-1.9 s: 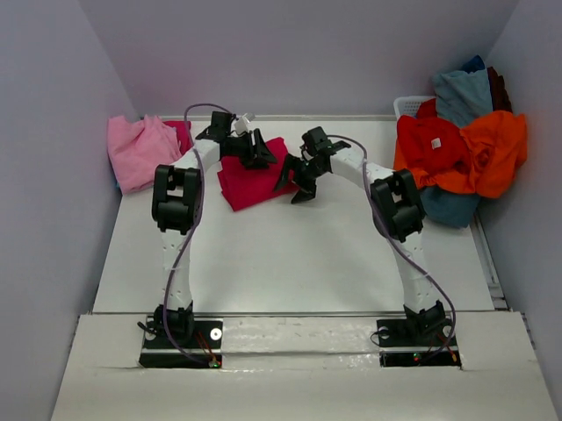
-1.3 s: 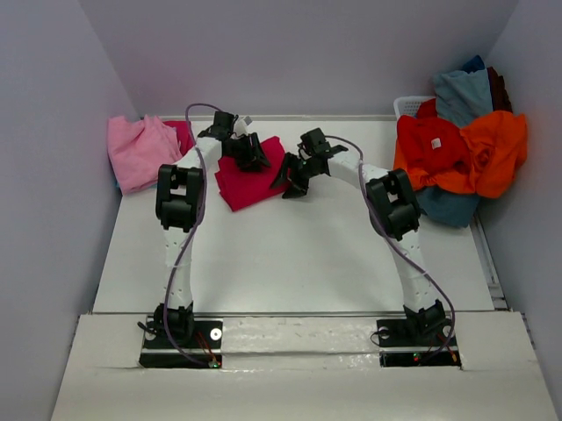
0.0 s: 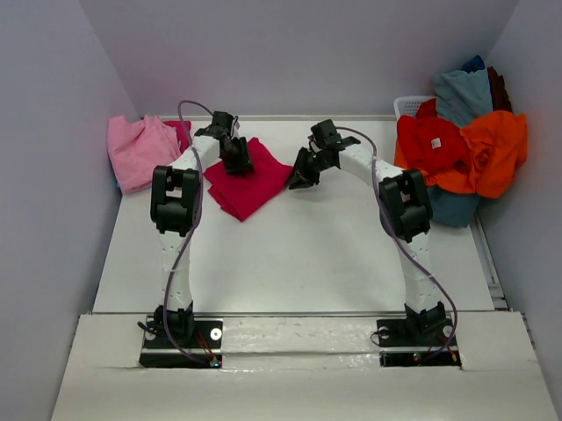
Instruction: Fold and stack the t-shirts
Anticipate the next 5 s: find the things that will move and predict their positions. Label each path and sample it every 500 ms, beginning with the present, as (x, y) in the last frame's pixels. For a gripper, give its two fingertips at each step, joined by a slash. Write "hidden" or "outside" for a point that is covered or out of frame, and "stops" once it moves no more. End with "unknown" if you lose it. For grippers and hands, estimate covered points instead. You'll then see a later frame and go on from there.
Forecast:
folded crimson t-shirt: (247, 179) (248, 182) (262, 197) (267, 200) (273, 198) (277, 199) (283, 199) stops
left gripper: (253, 171)/(245, 175) (253, 175)/(248, 178) (261, 191)/(256, 194) (263, 196)/(259, 198) (256, 203)/(251, 205) (256, 210)/(252, 212) (267, 212)/(263, 214) (277, 200)/(272, 202) (276, 192)/(272, 193) (258, 193)/(254, 194) (248, 191)/(244, 194)
right gripper: (285, 185)/(290, 189) (272, 189)/(278, 193) (264, 208)/(270, 211) (273, 212)/(278, 216) (285, 199)/(290, 202) (289, 192)/(294, 196) (291, 187)/(296, 191) (295, 188)/(301, 191) (301, 203)/(307, 207) (303, 213)/(308, 216) (303, 213)/(308, 217)

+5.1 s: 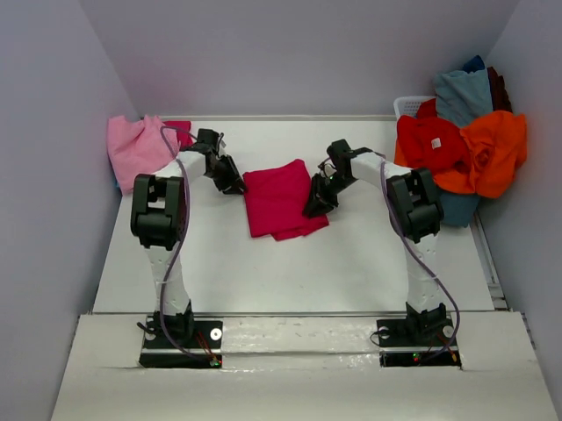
left gripper: (247, 190)/(242, 194) (255, 202)/(239, 216) (259, 209)/(243, 224) (262, 207)/(249, 225) (264, 208)/(251, 226) (264, 209)/(252, 226) (264, 209)/(252, 226) (264, 208)/(252, 226) (268, 203)/(255, 220) (285, 202)/(268, 218) (280, 203)/(264, 222)
right gripper: (303, 213)/(308, 217) (303, 212)/(309, 216) (311, 200)/(320, 204) (319, 210)/(328, 215) (327, 215)/(336, 220) (325, 209)/(335, 213) (319, 205)/(328, 210) (316, 209)/(326, 212) stops

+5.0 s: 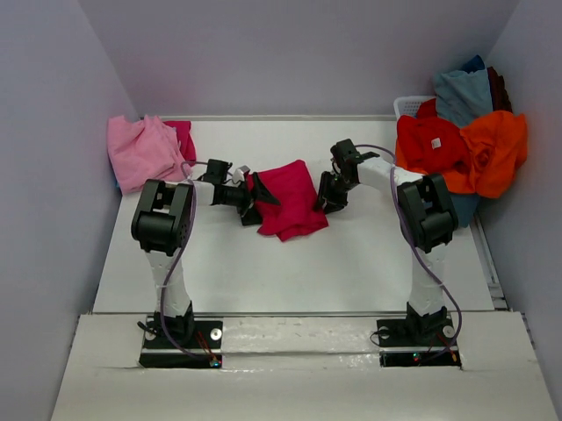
folded crimson t-shirt: (287, 200) (284, 200) (284, 200) (288, 202) (292, 203) (292, 201) (292, 199) (288, 196) (267, 189) (235, 170) (241, 173)
left gripper: (280, 203)/(263, 222) (262, 202)/(249, 221) (253, 185)/(239, 205) (269, 190)/(252, 207) (286, 199)/(267, 213) (282, 201)/(267, 211) (278, 203)/(267, 209) (269, 203)/(263, 205) (245, 195)/(241, 197) (218, 164)/(212, 167) (225, 176)/(219, 179)
right gripper: (314, 210)/(324, 213) (314, 210)/(324, 213) (314, 210)/(324, 213) (314, 210)/(324, 213) (315, 210)/(325, 213) (316, 210)/(327, 214) (317, 210)/(329, 214) (318, 208)/(332, 213) stops

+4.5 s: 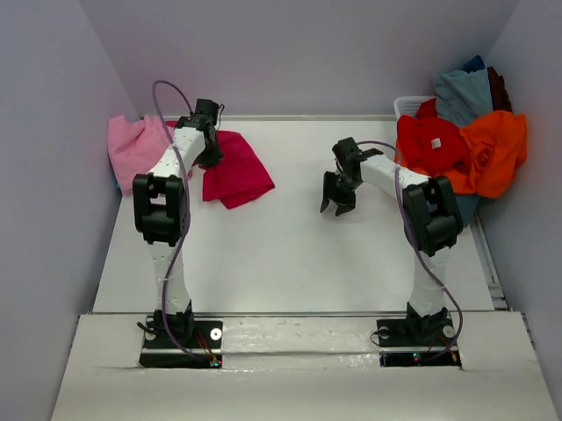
folded crimson t-shirt: (234, 169) (241, 173) (249, 176) (284, 198) (299, 208) stops
left gripper: (218, 163)/(212, 167) (225, 176)/(219, 179) (232, 189)/(227, 191) (264, 211)/(258, 212) (278, 221)/(272, 221) (278, 222)/(272, 222) (277, 223)/(271, 222) stops
right gripper: (321, 212)/(335, 216) (319, 209)/(334, 213) (318, 206)/(333, 210) (312, 190)/(326, 195) (310, 190)/(324, 195) (310, 196)/(325, 201) (310, 196)/(327, 201) (310, 198)/(331, 204) (310, 199)/(328, 204) (311, 202)/(321, 205) (314, 229)/(320, 229)

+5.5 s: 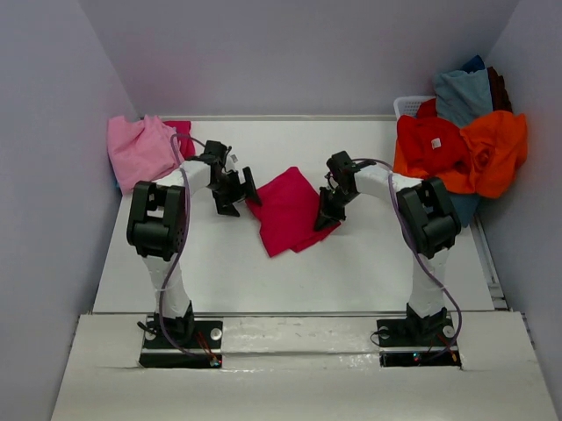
folded crimson t-shirt: (293, 211) (293, 211) (293, 211) (295, 211) (302, 210) (307, 209) (311, 209) (313, 210) (303, 205) (277, 193) (252, 182)
left gripper: (261, 204)/(240, 216) (267, 202)/(251, 217) (268, 210)/(255, 228) (264, 210)/(249, 229) (295, 209)/(274, 225) (307, 207)/(283, 222) (313, 203)/(290, 216) (313, 209)/(296, 215) (301, 207)/(288, 210) (275, 194)/(264, 197) (248, 181)/(240, 184)
right gripper: (314, 229)/(320, 230) (313, 230)/(319, 231) (313, 230)/(319, 231) (313, 230)/(319, 231) (313, 230)/(319, 231) (313, 230)/(319, 231) (314, 230)/(319, 231) (314, 231)/(320, 232) (315, 229)/(322, 229) (318, 222)/(328, 223) (320, 215)/(334, 218)

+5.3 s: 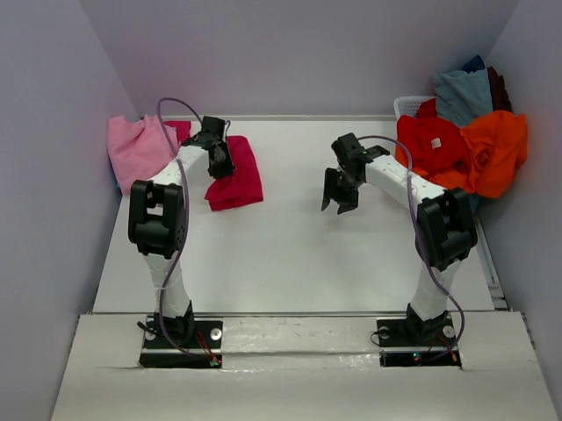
folded crimson t-shirt: (236, 175) (228, 174) (237, 180) (250, 192) (259, 199) (262, 201) (267, 205) (271, 208) (268, 208) (264, 207) (261, 207)
left gripper: (232, 173)/(225, 176) (225, 171)/(218, 174) (231, 180)/(224, 183) (242, 196)/(235, 198) (252, 201)/(246, 203) (257, 204)/(250, 206) (262, 206)/(255, 208) (265, 208)/(258, 209) (263, 208)/(256, 209) (259, 207)/(253, 208) (257, 207)/(251, 208)
right gripper: (321, 210)/(338, 214) (323, 213)/(338, 216) (317, 212)/(332, 216) (300, 197)/(316, 202) (280, 189)/(293, 199) (273, 186)/(285, 198) (272, 189)/(287, 201) (281, 199)/(296, 211) (278, 202)/(292, 212) (271, 202)/(285, 209) (267, 203)/(280, 207)

